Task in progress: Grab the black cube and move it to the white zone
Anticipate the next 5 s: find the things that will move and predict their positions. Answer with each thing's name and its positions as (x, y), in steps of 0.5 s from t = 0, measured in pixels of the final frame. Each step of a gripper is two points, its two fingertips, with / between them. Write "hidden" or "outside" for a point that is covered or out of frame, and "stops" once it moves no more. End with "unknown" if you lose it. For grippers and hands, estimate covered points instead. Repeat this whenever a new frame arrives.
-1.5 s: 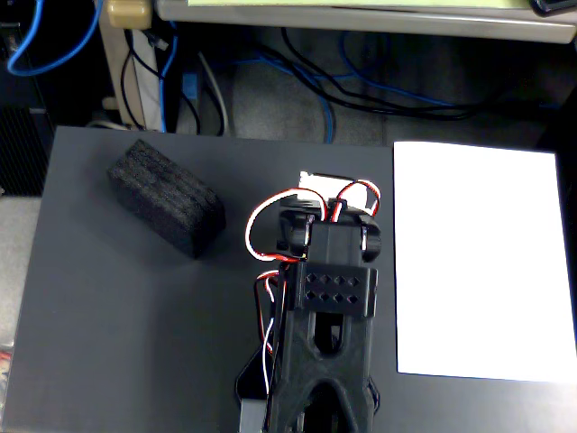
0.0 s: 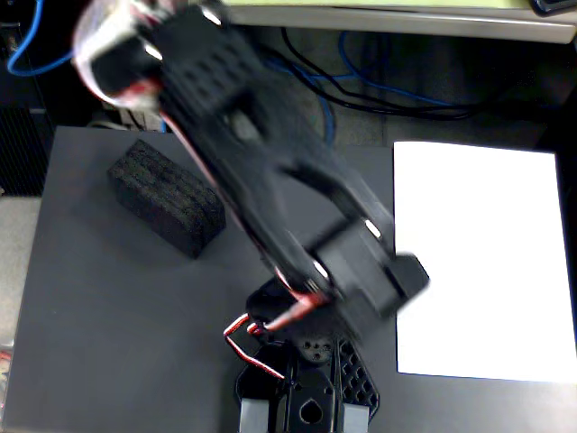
black foam block: (167, 198) (167, 198) (167, 198) (167, 198) (167, 198) (170, 196) (215, 181) (440, 121) (552, 150) (538, 197) (490, 217)
white robot gripper: (141, 66)/(151, 59) (152, 136)/(166, 124) (148, 195)/(186, 162) (115, 229)/(197, 162) (124, 210)/(208, 150) (152, 224)/(221, 174) (206, 217)/(247, 182) (405, 133)/(444, 142) (513, 137)/(540, 174) (501, 174)/(520, 220) (449, 194)/(466, 244)

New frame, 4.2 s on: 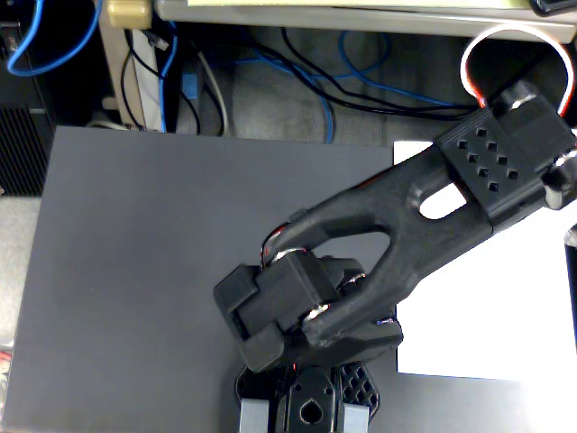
black foam block: (566, 185) (519, 205) (487, 222) (510, 224) (494, 227) stops
white robot gripper: (532, 162)/(552, 206) (480, 182)/(498, 230) (445, 199)/(461, 250) (467, 192)/(488, 250) (460, 135)/(495, 201) (462, 60)/(489, 79) outside (319, 61)/(325, 57) (316, 120)/(323, 117) (314, 178)/(322, 177) (312, 211)/(321, 211)

